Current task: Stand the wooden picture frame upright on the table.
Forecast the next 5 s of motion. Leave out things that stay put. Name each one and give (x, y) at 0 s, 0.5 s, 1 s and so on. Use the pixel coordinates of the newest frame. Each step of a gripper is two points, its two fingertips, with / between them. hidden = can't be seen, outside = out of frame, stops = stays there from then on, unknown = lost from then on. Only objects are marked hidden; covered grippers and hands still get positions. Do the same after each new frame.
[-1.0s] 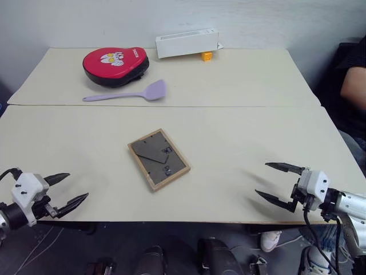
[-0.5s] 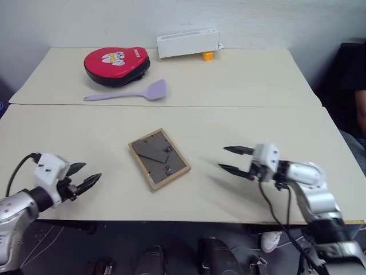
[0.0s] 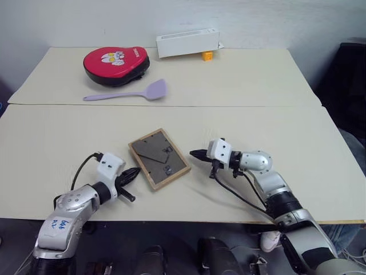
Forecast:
wooden picture frame: (159, 159) (169, 160) (165, 162) (167, 162) (165, 160) (164, 149) (170, 155) (173, 154) (169, 154) (166, 154) (173, 156)
left gripper: (139, 168)/(141, 169) (148, 162)/(149, 164) (133, 181)/(134, 182) (150, 173)/(157, 167) (162, 171)/(165, 169) (158, 167)/(161, 165) (163, 175)/(166, 174) (166, 173)/(169, 171) (161, 169)/(165, 167) (160, 168)/(164, 166) (164, 170)/(168, 168)
right gripper: (190, 152)/(190, 154) (190, 172)/(190, 174) (201, 171)/(201, 172) (188, 170)/(188, 172) (186, 171)/(186, 172) (205, 139)/(201, 155) (176, 141)/(172, 163) (185, 147)/(182, 176) (206, 128)/(204, 160) (190, 139)/(191, 154) (200, 134)/(200, 158)

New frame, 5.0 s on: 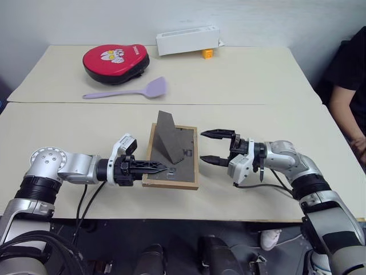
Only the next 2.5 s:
wooden picture frame: (173, 156) (175, 155) (178, 149) (184, 142) (224, 111) (224, 114)
left gripper: (164, 170)/(168, 168) (166, 169)/(170, 167) (150, 157)/(156, 158) (109, 137)/(118, 145) (139, 142)/(149, 169) (141, 143)/(151, 168)
right gripper: (200, 134)/(200, 158) (187, 134)/(188, 151) (190, 134)/(191, 144) (199, 131)/(199, 142) (221, 129)/(218, 132) (220, 132)/(217, 135)

